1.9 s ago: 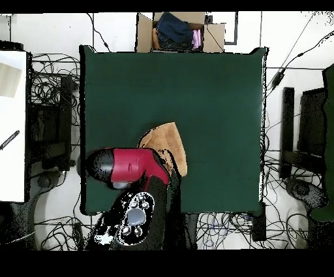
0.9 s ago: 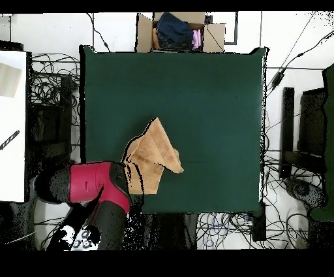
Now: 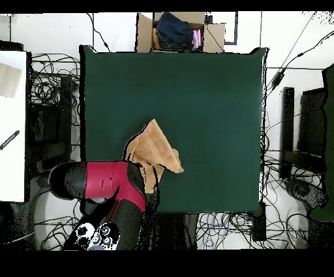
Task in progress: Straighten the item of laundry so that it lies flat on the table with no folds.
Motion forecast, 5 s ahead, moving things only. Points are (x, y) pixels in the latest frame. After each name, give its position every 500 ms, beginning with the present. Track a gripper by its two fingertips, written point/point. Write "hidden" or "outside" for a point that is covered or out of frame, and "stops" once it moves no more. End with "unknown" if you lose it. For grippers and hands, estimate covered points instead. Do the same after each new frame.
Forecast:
tan towel: (147, 159) (148, 158) (157, 155) (168, 152) (168, 151) (168, 151) (174, 151) (179, 151) (181, 150) (190, 147) (197, 145)
gripper: (131, 180)/(131, 180) (132, 180)/(132, 180) (164, 171)/(164, 171) (184, 157)/(184, 157) (177, 152)/(177, 152) (177, 149)/(177, 149) (192, 150)/(192, 150) (199, 151)/(199, 151) (203, 148)/(203, 148) (217, 151)/(217, 151) (226, 153)/(226, 153)

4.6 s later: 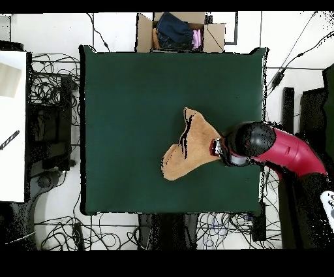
tan towel: (192, 146) (199, 145) (204, 144) (217, 155) (223, 170) (224, 175) (223, 175) (223, 175) (223, 175) (221, 174) (214, 172)
gripper: (219, 152)/(219, 152) (227, 153)/(227, 153) (231, 153)/(231, 153) (244, 168)/(244, 168) (252, 189)/(252, 189) (246, 195)/(246, 195) (239, 195)/(239, 195) (239, 195)/(239, 195) (238, 195)/(238, 195) (234, 193)/(234, 193) (203, 181)/(203, 181)

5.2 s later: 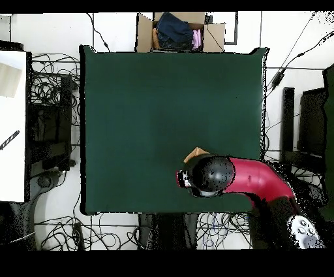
tan towel: (209, 171) (201, 169) (197, 169) (193, 168) (187, 167) (181, 167) (177, 167) (173, 167) (168, 170) (161, 175) (155, 175)
gripper: (190, 176)/(190, 176) (173, 173)/(173, 173) (170, 175)/(170, 175) (168, 173)/(168, 173) (159, 167)/(159, 167) (153, 167)/(153, 167) (151, 168)/(151, 168) (149, 168)/(149, 168) (145, 169)/(145, 169) (140, 170)/(140, 170) (140, 172)/(140, 172)

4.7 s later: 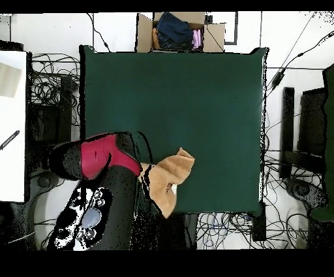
tan towel: (158, 178) (154, 172) (157, 170) stops
gripper: (140, 171)/(140, 171) (142, 172)/(142, 172) (156, 170)/(156, 170) (161, 171)/(161, 171) (160, 169)/(160, 169) (159, 171)/(159, 171) (158, 173)/(158, 173) (160, 173)/(160, 173) (164, 173)/(164, 173) (165, 173)/(165, 173) (162, 172)/(172, 174)

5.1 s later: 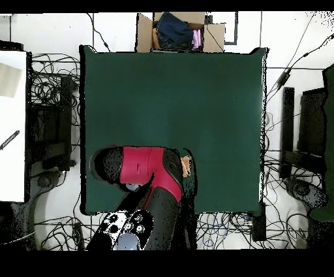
tan towel: (159, 170) (159, 170) (159, 170) (159, 169) (159, 169) (159, 169) (150, 163) (143, 155) (142, 153) stops
gripper: (162, 172)/(172, 174) (162, 172)/(172, 174) (161, 172)/(172, 174) (150, 172)/(160, 172) (144, 172)/(154, 173) (146, 170)/(156, 171) (148, 173)/(157, 173) (146, 172)/(155, 172) (155, 173)/(165, 174) (163, 172)/(173, 175) (161, 170)/(172, 174)

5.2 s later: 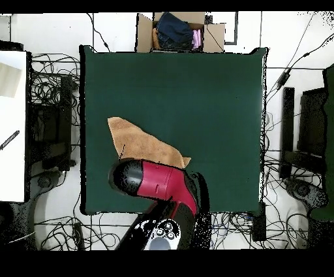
gripper: (158, 170)/(168, 173) (151, 171)/(161, 175) (152, 162)/(162, 165) (150, 158)/(159, 161) (137, 163)/(147, 164) (135, 161)/(145, 162) (139, 165)/(149, 166) (143, 165)/(153, 166) (143, 167)/(153, 168) (148, 170)/(157, 171) (164, 177)/(173, 178)

